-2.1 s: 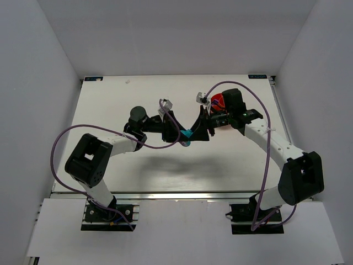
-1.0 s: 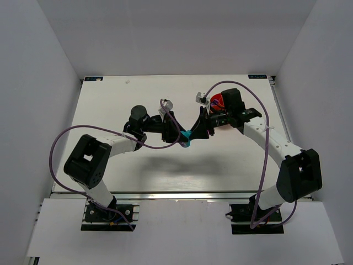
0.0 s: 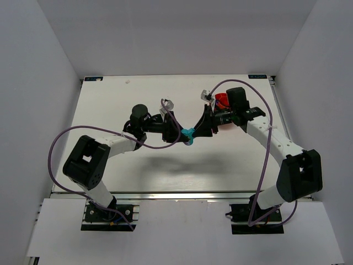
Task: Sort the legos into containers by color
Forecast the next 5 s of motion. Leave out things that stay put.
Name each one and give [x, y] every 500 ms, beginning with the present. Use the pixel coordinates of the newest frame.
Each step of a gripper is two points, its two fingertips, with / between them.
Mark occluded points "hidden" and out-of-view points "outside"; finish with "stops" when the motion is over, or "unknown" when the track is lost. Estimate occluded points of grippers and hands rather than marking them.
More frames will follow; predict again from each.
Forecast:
small teal lego brick: [192, 131] [209, 114] [226, 95] [235, 85] [232, 89] [229, 91] hidden hidden hidden hidden hidden
large rounded teal lego piece: [188, 137] [184, 134] [181, 131] [179, 129] [179, 128] [179, 128] [179, 128] [179, 128] [179, 128] [182, 131] [183, 134]
robot's left gripper: [188, 135]/[188, 140] [185, 132]/[186, 136] [181, 127]/[183, 132] [179, 126]/[182, 131] [179, 126]/[181, 131] [179, 125]/[181, 131] [179, 125]/[181, 131] [179, 125]/[181, 131] [179, 125]/[181, 131] [183, 129]/[184, 134] [185, 133]/[185, 138]
robot's right gripper: [192, 134]/[192, 131] [209, 114]/[211, 111] [228, 88]/[233, 86] [235, 85]/[240, 83] [230, 89]/[235, 88] [229, 92]/[233, 91] [228, 96]/[233, 95] [228, 99]/[233, 97] [228, 99]/[234, 97] [226, 92]/[232, 83] [196, 140]/[196, 127]

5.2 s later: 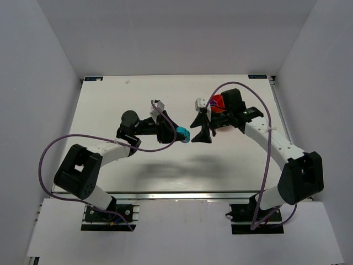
large rounded teal lego piece: [183, 135] [185, 126] [195, 102] [190, 119] [190, 122] [190, 122] [190, 121] [206, 110] [225, 94] [236, 89] [233, 95]
robot's left gripper: [185, 132]/[185, 138] [185, 123]/[186, 128] [197, 103]/[198, 108] [193, 116]/[192, 122] [192, 120]/[192, 125] [193, 120]/[192, 126] [192, 120]/[192, 125] [185, 108]/[188, 120] [155, 109]/[168, 116] [148, 116]/[163, 124] [148, 116]/[163, 125]
robot's right gripper: [190, 140]/[190, 128] [190, 136]/[194, 124] [207, 125]/[213, 113] [202, 129]/[205, 117] [194, 131]/[196, 118] [191, 130]/[192, 120] [191, 129]/[191, 124] [200, 122]/[202, 117] [235, 89]/[240, 84] [242, 96]/[246, 91] [238, 101]/[241, 97]

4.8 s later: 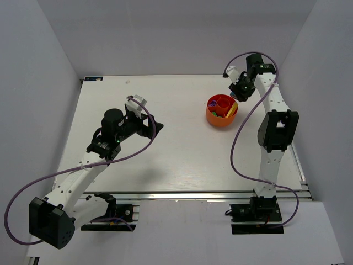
robot's right gripper: [239, 101]/[243, 96] [236, 102]/[239, 97] [236, 103]/[238, 97] [234, 104]/[236, 98] [233, 105]/[236, 97] [234, 104]/[236, 97] [234, 103]/[235, 97] [234, 103]/[236, 97] [233, 104]/[235, 96] [235, 100]/[238, 92] [229, 95]/[237, 85]

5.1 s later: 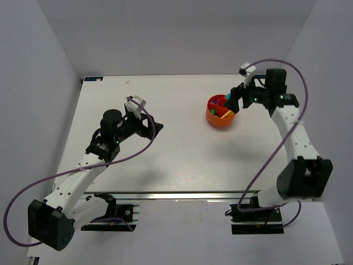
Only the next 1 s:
robot's right gripper: [223, 104]/[234, 95] [221, 120]/[234, 113] [228, 126]/[242, 121]

